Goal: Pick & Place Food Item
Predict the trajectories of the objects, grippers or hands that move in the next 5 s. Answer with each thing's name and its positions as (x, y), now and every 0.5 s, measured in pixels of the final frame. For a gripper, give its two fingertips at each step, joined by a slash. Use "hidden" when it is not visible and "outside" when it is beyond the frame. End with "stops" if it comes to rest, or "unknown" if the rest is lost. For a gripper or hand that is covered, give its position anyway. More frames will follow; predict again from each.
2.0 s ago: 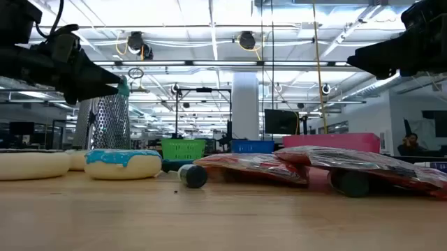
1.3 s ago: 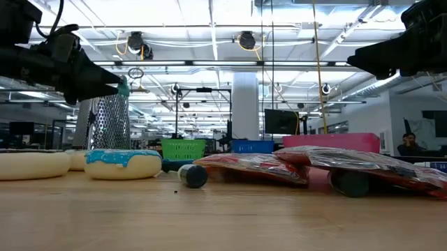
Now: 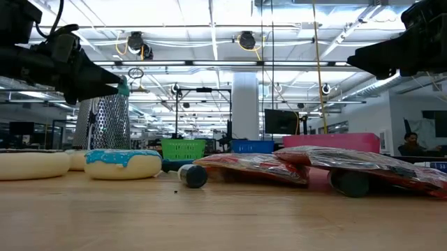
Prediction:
robot's left gripper: (119, 92)/(120, 82) (119, 92)/(120, 82) (119, 92)/(120, 82) (119, 92)/(120, 82) (119, 92)/(120, 82) (119, 92)/(120, 82) (119, 92)/(121, 79) (119, 90)/(122, 74) (124, 83)/(125, 64) (150, 75)/(150, 58) (201, 83)/(204, 66)
robot's right gripper: (356, 59)/(348, 65) (356, 59)/(348, 65) (356, 59)/(348, 65) (356, 59)/(348, 65) (356, 55)/(348, 67) (356, 49)/(348, 64) (356, 38)/(348, 56) (355, 39)/(348, 57) (348, 52)/(345, 67) (346, 57)/(342, 71) (346, 57)/(342, 71)

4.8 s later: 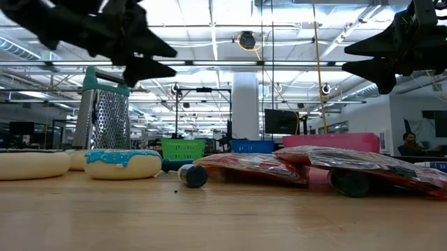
red food packet: (251, 169) (251, 169) (251, 169) (254, 168) (256, 168) (258, 168) (259, 169) (260, 169) stops
red and clear food packet: (365, 168) (365, 168) (365, 168) (367, 168) (370, 167) (372, 167) (375, 168) (377, 168) (378, 168) stops
small bottle with dark green cap: (349, 181) (349, 181) (349, 181) (349, 181) (350, 181) (351, 181) (353, 181) (354, 181) (356, 181) stops
robot's left gripper: (179, 74)/(179, 56) (220, 114)/(223, 98) (219, 150)/(230, 136) (247, 157)/(261, 141) (250, 154)/(265, 137) (247, 159)/(263, 144) (252, 156)/(268, 138) (254, 154)/(258, 149) (253, 154)/(258, 149) (256, 167)/(272, 151) (261, 169)/(272, 158)

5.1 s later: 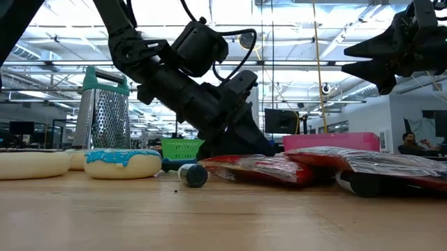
red food packet: (263, 169) (267, 152) (249, 121) (229, 98) (220, 88) (226, 74) (229, 65) (230, 56) (229, 54) (227, 51) (230, 42)
red and clear food packet: (382, 168) (385, 164) (389, 167) (373, 173) stops
small bottle with dark green cap: (358, 181) (359, 181) (356, 181) (345, 182) stops
robot's left gripper: (263, 167)/(270, 160) (269, 128)/(269, 128) (253, 78)/(253, 78) (237, 58)/(237, 58) (229, 58)/(229, 58) (236, 40)/(236, 40) (237, 32)/(237, 32) (239, 25)/(239, 25) (240, 20)/(240, 20) (238, 20)/(238, 20) (245, 6)/(245, 6)
robot's right gripper: (345, 59)/(342, 73) (345, 59)/(342, 73) (345, 59)/(342, 73) (345, 58)/(342, 74) (334, 46)/(331, 64) (304, 23)/(298, 40) (261, 33)/(261, 58) (262, 34)/(261, 56) (264, 27)/(262, 49) (266, 21)/(262, 43) (262, 39)/(261, 59)

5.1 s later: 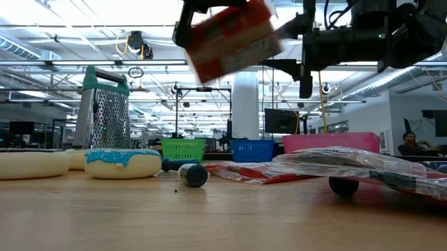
red food packet: (232, 40) (242, 51) (230, 59) (231, 62) (235, 37) (240, 2) (243, 3) (245, 2) (249, 1) hidden hidden
robot's left gripper: (246, 4)/(246, 4) (245, 16)/(245, 16) (240, 23)/(240, 23) (241, 32)/(241, 32) outside outside outside outside outside outside outside
robot's right gripper: (261, 40)/(260, 61) (264, 14)/(259, 37) outside/(264, 11) (270, 11)/(272, 11) (279, 63)/(285, 60) (269, 32)/(273, 44) (247, 3)/(252, 15) (248, 2)/(249, 3) outside outside outside

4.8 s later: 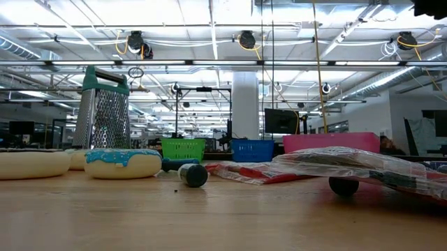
red food packet: hidden hidden (310, 10) (297, 31) (307, 60) (334, 90) (339, 116) (339, 120) (335, 124) (327, 131) hidden
robot's left gripper: outside outside outside (256, 33)/(260, 15) (247, 25)/(243, 4) (220, 32)/(220, 15) (217, 42)/(218, 26) (217, 42)/(218, 25) (216, 43)/(217, 27) stops
robot's right gripper: outside outside outside (292, 38)/(292, 38) (313, 63)/(314, 63) (335, 98)/(336, 98) (345, 117)/(345, 117) (345, 127)/(346, 125) (343, 127)/(347, 122) (335, 117)/(343, 111) (329, 87)/(339, 88)

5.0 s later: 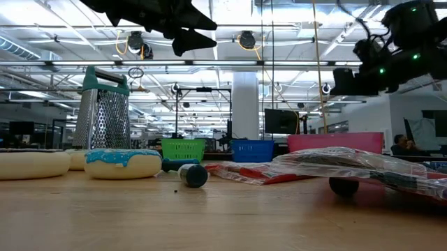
red and clear food packet: (373, 172) (373, 172) (373, 172) (373, 172) (373, 172) (373, 172) (376, 170) (381, 165) (388, 158) (395, 145) (312, 73)
small bottle with dark green cap: (344, 182) (344, 182) (344, 182) (344, 182) (344, 182) (344, 182) (345, 182) (348, 182) (349, 181) (355, 182) (355, 182)
robot's left gripper: (216, 45)/(216, 29) (213, 48)/(211, 31) outside outside (234, 64)/(230, 34) (284, 85)/(280, 45) (273, 73)/(260, 98) (315, 123)/(298, 185) (318, 132)/(312, 171) (329, 139)/(329, 140) (286, 12)/(286, 13)
robot's right gripper: (331, 90)/(341, 90) (320, 12)/(315, 25) outside outside/(339, 13) (348, 14)/(336, 24) (356, 33)/(342, 44) (356, 37)/(341, 45) (354, 39)/(340, 47) stops

